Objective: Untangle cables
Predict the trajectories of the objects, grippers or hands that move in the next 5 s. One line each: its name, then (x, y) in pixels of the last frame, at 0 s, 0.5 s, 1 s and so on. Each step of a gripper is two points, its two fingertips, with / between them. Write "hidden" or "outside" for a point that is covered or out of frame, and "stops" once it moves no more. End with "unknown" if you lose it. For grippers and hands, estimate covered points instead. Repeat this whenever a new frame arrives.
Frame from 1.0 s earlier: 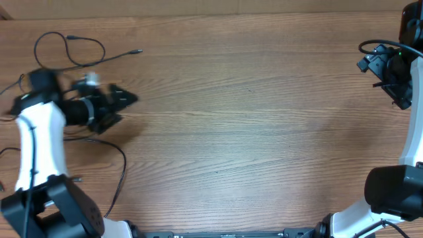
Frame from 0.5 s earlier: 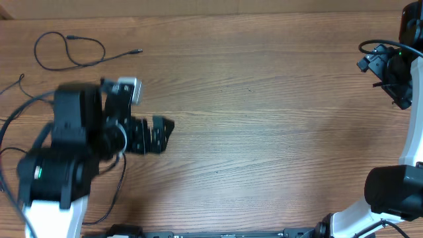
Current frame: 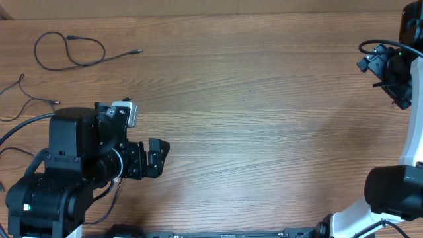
robot's left gripper: (128, 144)/(166, 146) (139, 127)/(174, 140) (135, 133)/(169, 146) (133, 133)/(167, 144) (122, 137)/(157, 142) (106, 141)/(142, 138) stops
robot's right gripper: (367, 72)/(396, 100) (367, 72)/(396, 100) (367, 72)/(396, 100) (367, 73)/(396, 100) (367, 72)/(396, 100) (367, 73)/(396, 100) (367, 73)/(396, 100) (367, 72)/(396, 100) (366, 77)/(396, 103) (368, 56)/(398, 83) (377, 28)/(420, 49)

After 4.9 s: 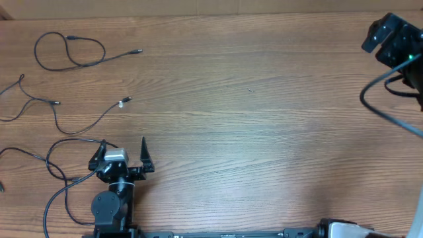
robot's right gripper: (376, 27)/(418, 50) (348, 51)/(396, 51) (308, 126)/(351, 108) (303, 134)/(343, 122) (305, 133)/(342, 127) (300, 135)/(334, 130) (300, 135)/(334, 130) (302, 134)/(338, 130) stops

